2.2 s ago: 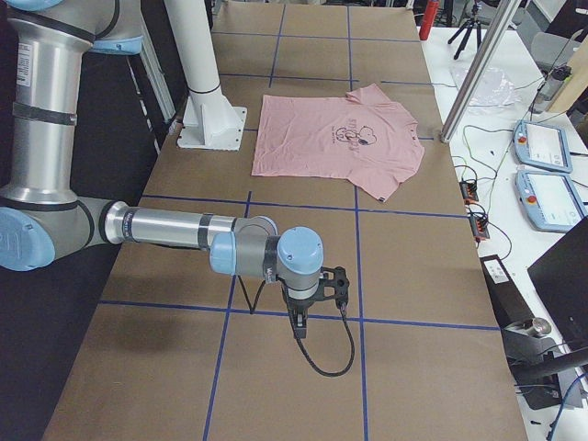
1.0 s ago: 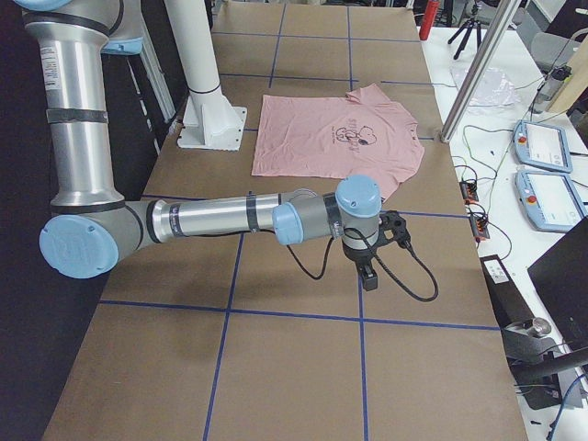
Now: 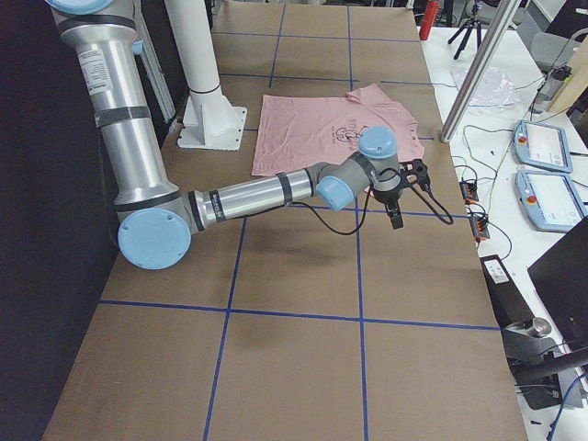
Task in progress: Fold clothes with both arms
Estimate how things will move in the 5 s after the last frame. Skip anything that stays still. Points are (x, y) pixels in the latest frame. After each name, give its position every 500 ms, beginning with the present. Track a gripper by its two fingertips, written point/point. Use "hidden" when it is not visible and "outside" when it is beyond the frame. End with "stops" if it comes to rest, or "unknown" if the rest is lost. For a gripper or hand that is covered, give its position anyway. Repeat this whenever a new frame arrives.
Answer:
robot's left gripper: outside outside outside outside outside outside outside outside outside outside/(359, 5) (374, 23)/(366, 30)
robot's right gripper: (389, 201)/(397, 226) (394, 179)/(397, 196) (388, 184)/(390, 198) (382, 186)/(383, 199) (383, 192)/(384, 203) (384, 196)/(384, 203) (387, 191)/(387, 192) (385, 161)/(385, 162) (383, 151)/(382, 153) (386, 134)/(386, 147) (394, 144)/(401, 162)

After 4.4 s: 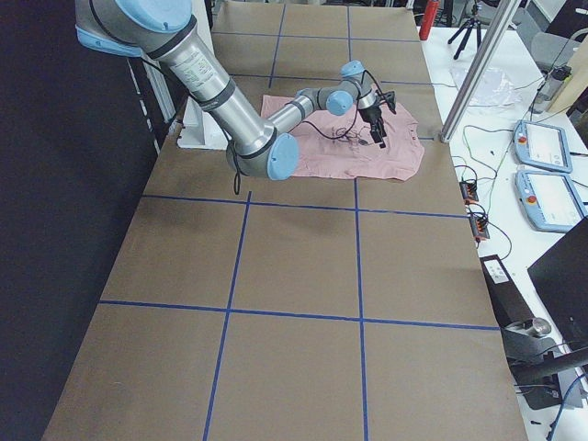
robot's left gripper: outside/(360, 1) (373, 14)/(364, 21) (376, 51)/(372, 58) (372, 79)/(371, 85) (373, 83)/(372, 89) (373, 84)/(373, 89) (375, 85)/(374, 89) (375, 87)/(375, 87) (375, 82)/(375, 82) (373, 92)/(373, 92) (379, 103)/(379, 104)
robot's right gripper: (385, 138)/(384, 148) (391, 139)/(397, 155) (395, 163)/(407, 182) (395, 169)/(407, 188) (394, 171)/(407, 190) stops

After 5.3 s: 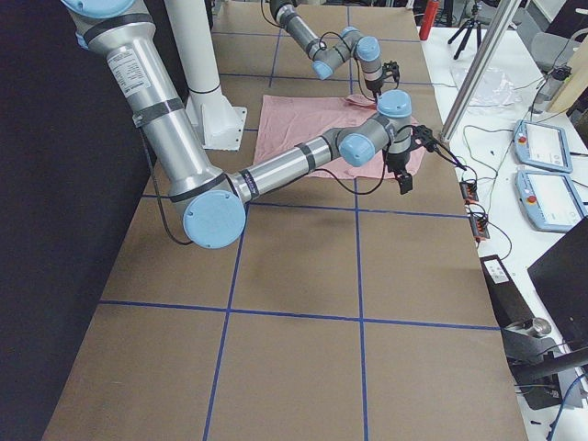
robot's left gripper: (379, 105)/(380, 105) (373, 96)/(373, 106) (347, 79)/(343, 89) (309, 76)/(306, 84) (279, 90)/(278, 97) (271, 96)/(270, 102) (269, 98)/(269, 102) (269, 97)/(269, 102) (269, 97)/(269, 101) (266, 100)/(266, 100) (265, 100)/(265, 100)
robot's right gripper: (392, 173)/(404, 192) (387, 166)/(396, 186) (346, 146)/(350, 166) (292, 145)/(293, 164) (271, 145)/(269, 164) (270, 144)/(268, 163) (271, 145)/(268, 163) (271, 145)/(268, 163) (271, 145)/(268, 163) (271, 145)/(268, 163) (266, 145)/(263, 164)

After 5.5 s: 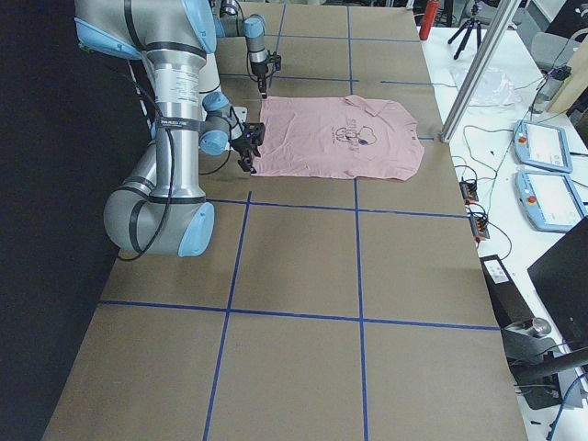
pink T-shirt: (336, 138) (336, 138) (336, 138) (336, 138) (336, 138) (337, 138) (337, 138) (332, 134) (320, 126) (314, 121) (323, 127)
robot's left gripper: (266, 100)/(266, 100) (269, 100)/(269, 100) (271, 99)/(271, 99) (272, 98)/(272, 99) (272, 98)/(272, 98) (273, 98)/(273, 98) (273, 98)/(273, 98) (272, 94)/(272, 94) (264, 60)/(264, 60) (263, 36)/(263, 36) (292, 49)/(292, 49)
robot's right gripper: (259, 156)/(255, 173) (258, 168)/(255, 179) (258, 169)/(255, 179) (258, 169)/(255, 179) (258, 170)/(255, 178) (257, 172)/(255, 179) (257, 173)/(257, 174) (258, 166)/(258, 166) (252, 136)/(252, 136) (246, 105)/(246, 106) (274, 106)/(274, 107)

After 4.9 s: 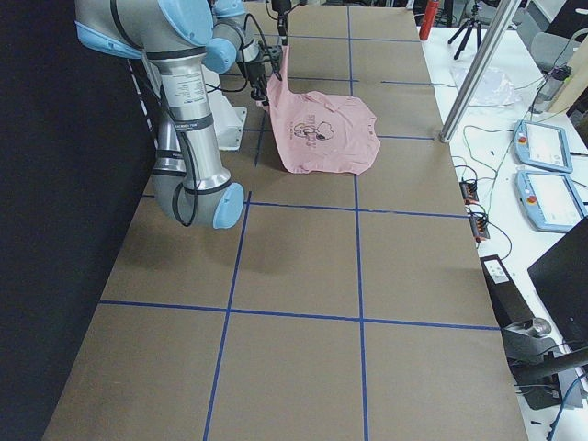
pink T-shirt: (322, 127) (328, 130) (333, 133) (338, 135) (340, 133) (340, 133) (340, 133) (340, 133) (340, 131) (342, 126) (345, 119)
robot's left gripper: (285, 47)/(285, 47) (324, 57)/(324, 58) (346, 69)/(346, 69) (368, 81)/(368, 81) (375, 82)/(373, 88) (360, 71)/(355, 81) (324, 81)/(320, 89) (309, 93)/(307, 97) (307, 97)/(306, 99) (309, 94)/(309, 95) (348, 75)/(348, 75)
robot's right gripper: (266, 105)/(266, 106) (310, 116)/(310, 116) (339, 132)/(339, 132) (372, 147)/(372, 147) (388, 162)/(388, 170) (386, 153)/(388, 168) stops

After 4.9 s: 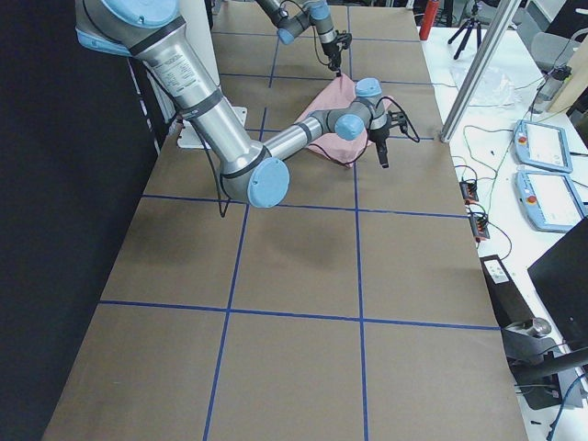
pink T-shirt: (343, 121) (357, 111) (370, 101) (370, 103) (370, 103) (370, 103) (370, 103) (370, 103) (367, 105) (361, 108) (355, 112)
robot's left gripper: (339, 78)/(339, 78) (392, 72)/(392, 72) (408, 65)/(407, 69) (405, 49)/(400, 61) (404, 50)/(399, 62) (401, 53)/(396, 64) stops
robot's right gripper: (384, 151)/(386, 167) (384, 151)/(386, 167) (383, 146)/(385, 162) (372, 123)/(369, 138) (356, 109)/(351, 120) (344, 111)/(341, 119) (340, 116)/(337, 123) (337, 119)/(334, 126) (335, 122)/(334, 125) (334, 122)/(334, 123) (320, 131)/(320, 132)

